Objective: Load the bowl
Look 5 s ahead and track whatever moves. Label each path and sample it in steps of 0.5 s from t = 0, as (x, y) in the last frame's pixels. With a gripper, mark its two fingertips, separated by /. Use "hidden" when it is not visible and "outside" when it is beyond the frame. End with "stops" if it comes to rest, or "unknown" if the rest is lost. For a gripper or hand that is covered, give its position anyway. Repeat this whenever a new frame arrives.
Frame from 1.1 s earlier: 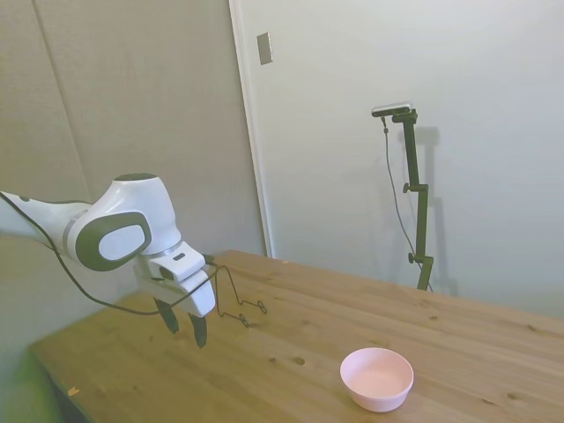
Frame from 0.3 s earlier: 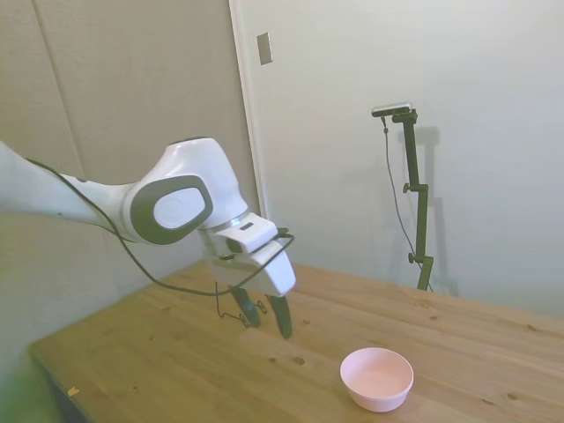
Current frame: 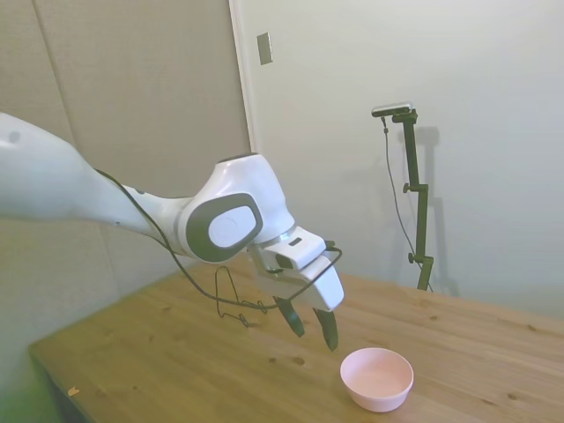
pink bowl: (377, 380) (377, 380) (377, 380) (377, 380) (368, 365) (356, 347) (289, 272) (268, 276) (245, 277) (240, 283) (237, 288)
gripper: (338, 348)/(308, 335) (373, 367)/(342, 353) (375, 374)/(345, 360) (368, 371)/(346, 360) (361, 365)/(351, 360) (337, 329)/(337, 329) (280, 262)/(280, 262) (250, 262)/(250, 262) (229, 262)/(229, 262) (224, 268)/(224, 268) (220, 276)/(220, 276)

